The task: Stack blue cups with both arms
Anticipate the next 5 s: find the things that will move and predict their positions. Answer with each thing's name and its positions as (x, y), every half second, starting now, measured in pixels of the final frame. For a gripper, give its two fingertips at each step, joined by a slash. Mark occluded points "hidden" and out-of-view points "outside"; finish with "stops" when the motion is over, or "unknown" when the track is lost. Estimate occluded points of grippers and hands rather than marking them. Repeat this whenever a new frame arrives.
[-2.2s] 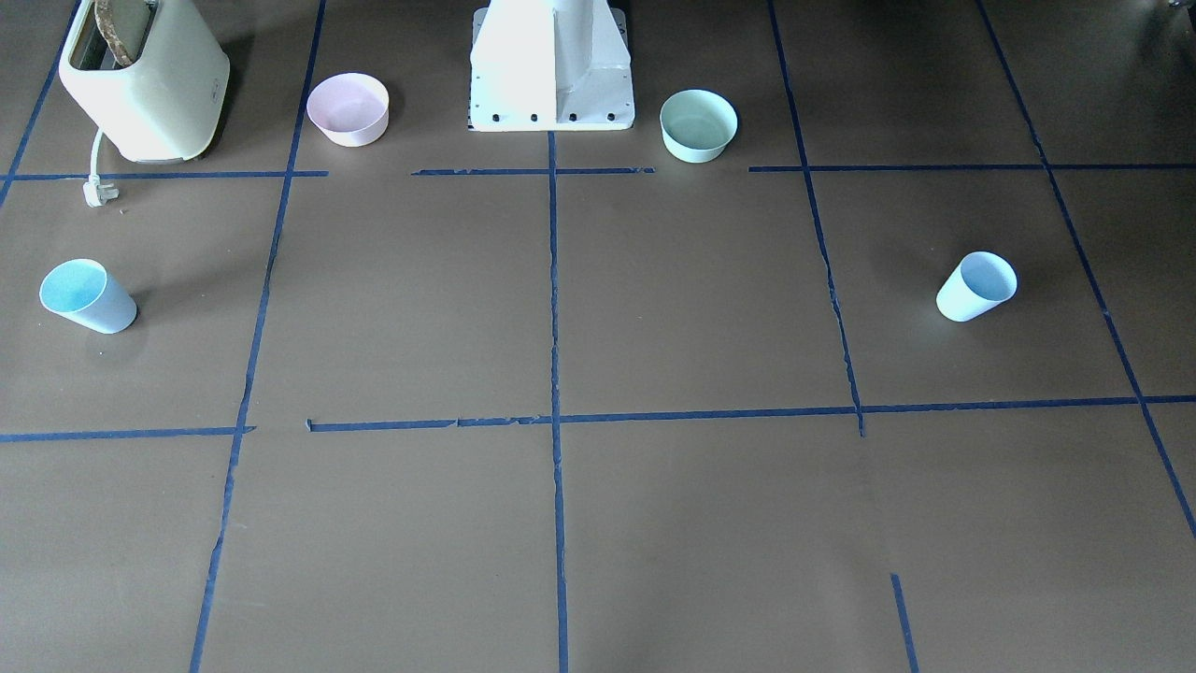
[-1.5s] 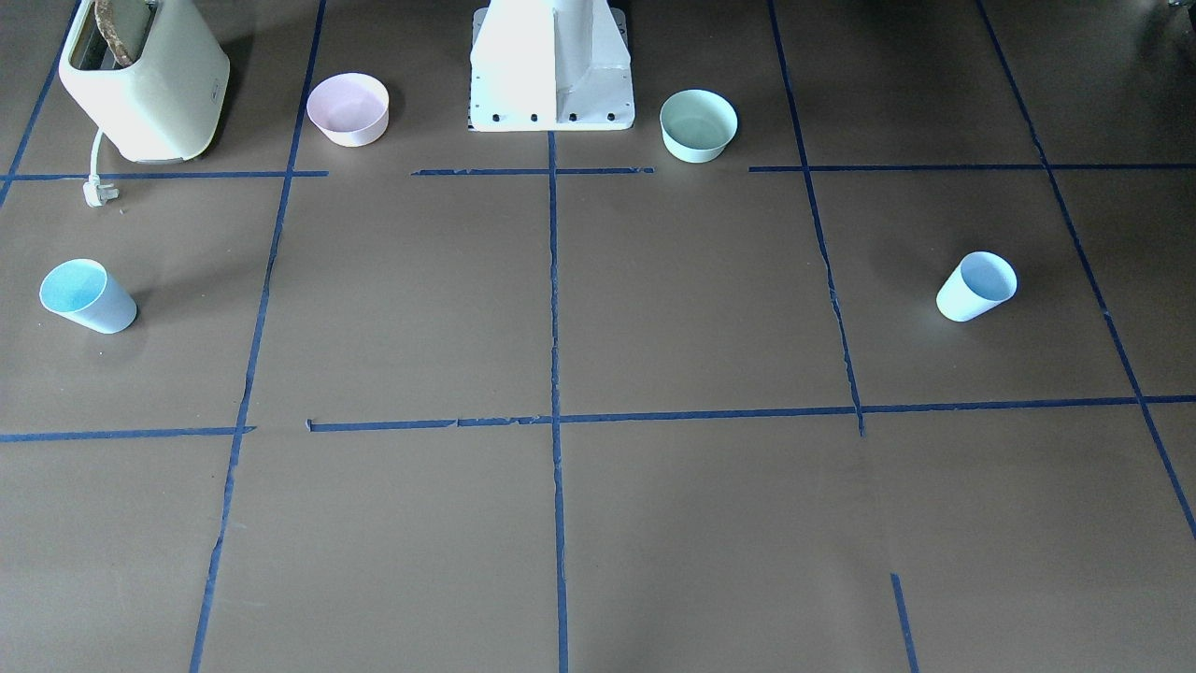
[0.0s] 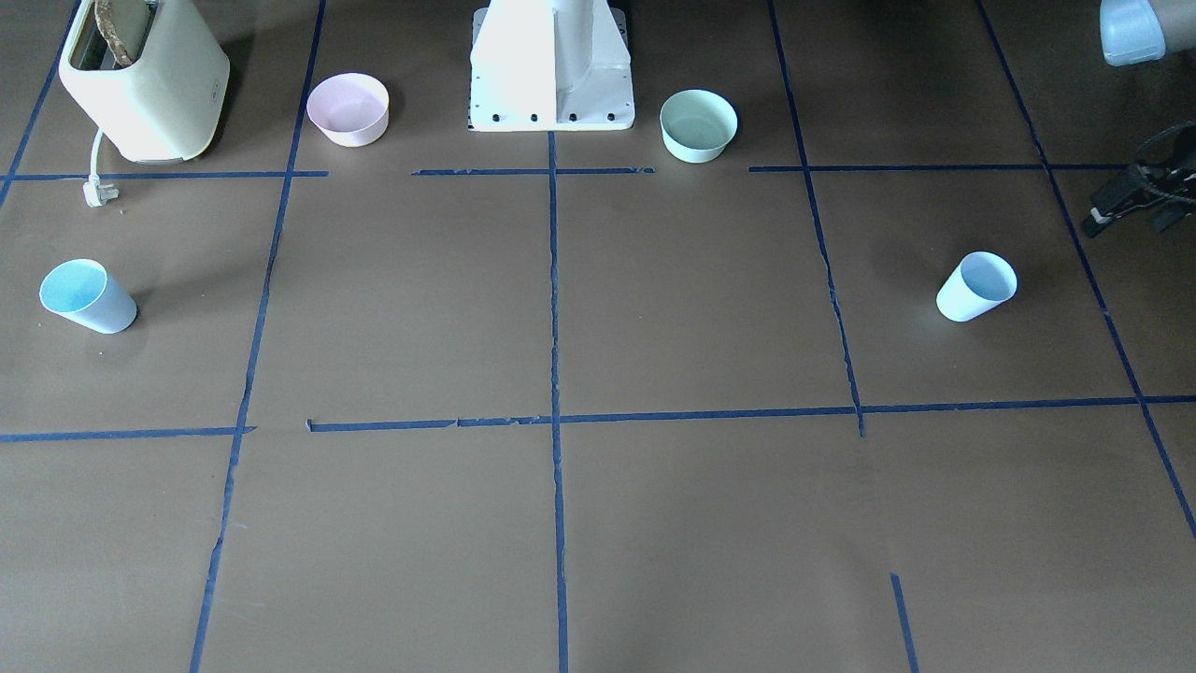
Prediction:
light blue cup: (975, 286) (975, 286) (975, 286) (970, 282) (960, 275) (910, 269) (760, 269) (609, 269) (566, 275) (554, 281) (559, 288)
robot's left gripper: (1153, 228)/(1089, 233) (1081, 263)/(1022, 269) (1044, 272)/(988, 279) (1022, 271)/(969, 277) (991, 276)/(984, 277) (958, 267)/(956, 268) (837, 264)/(834, 264) (626, 262)/(623, 263) (581, 269)/(578, 269) (587, 273)/(574, 276) (605, 262)/(551, 273)

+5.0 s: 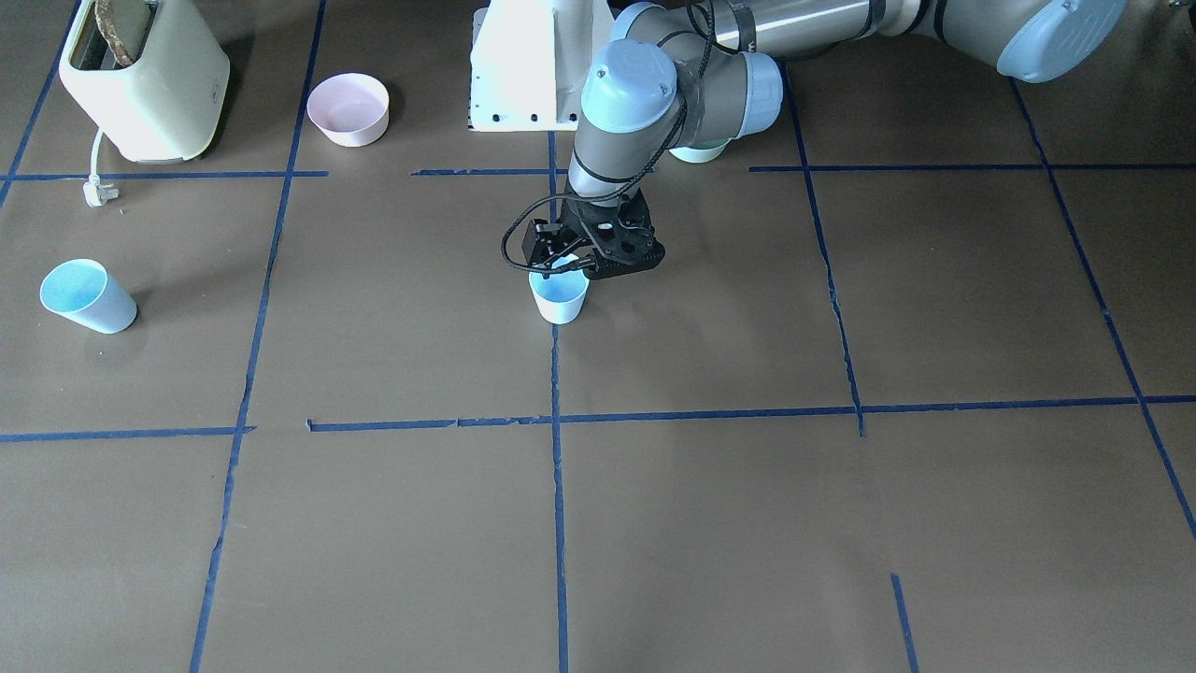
light blue cup: (88, 295) (88, 295) (88, 295) (88, 295) (88, 295) (88, 295) (88, 295) (89, 295) (102, 293) (130, 289) (262, 270)
robot's left gripper: (605, 263)/(551, 273) (654, 224)/(590, 234) (767, 207)/(699, 211) (866, 197)/(795, 197) (887, 195)/(815, 195) (889, 192)/(818, 192) (892, 190)/(821, 190) (895, 189)/(823, 189) (895, 188)/(823, 189) (895, 190)/(824, 190) (931, 202)/(858, 199)
robot's right gripper: outside outside outside outside (57, 279)/outside (81, 282)/(18, 286) (96, 288)/(34, 291) (95, 292)/(59, 295) (83, 293)/(81, 294) (109, 297)/(107, 298) (237, 290)/(234, 290)

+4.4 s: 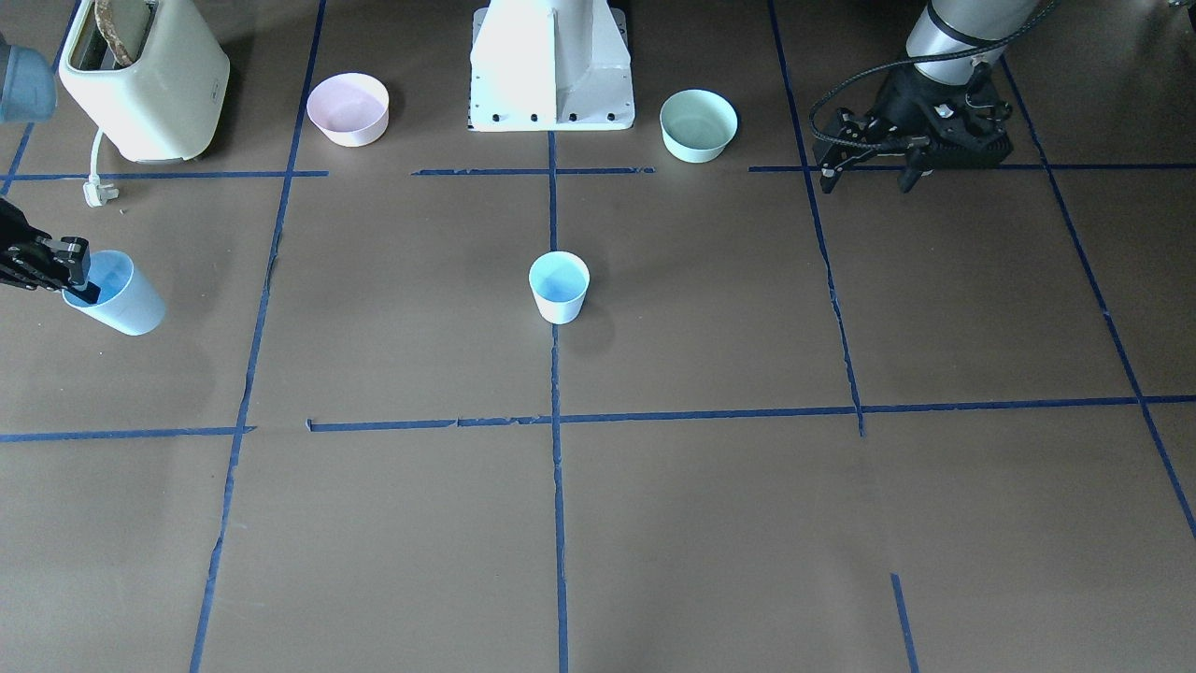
light blue cup: (114, 292) (246, 272) (378, 253) (476, 244) (543, 246) (555, 256) (557, 266) (558, 276) stops
robot's left gripper: (895, 189)/(824, 190) (922, 198)/(849, 196) (1023, 240)/(946, 233) (1129, 278)/(1051, 265) outside/(1118, 266) outside/(1127, 261) outside/(1128, 261) outside/(1143, 261) outside outside outside
robot's right gripper: (102, 296)/(99, 296) (213, 294)/(210, 294) (386, 259)/(384, 259) (486, 242)/(484, 243) (530, 251)/(528, 252) (538, 254)/(532, 254) (556, 250)/(514, 251) (517, 255)/(444, 258) (328, 298)/(246, 309) (120, 313)/(31, 327) outside

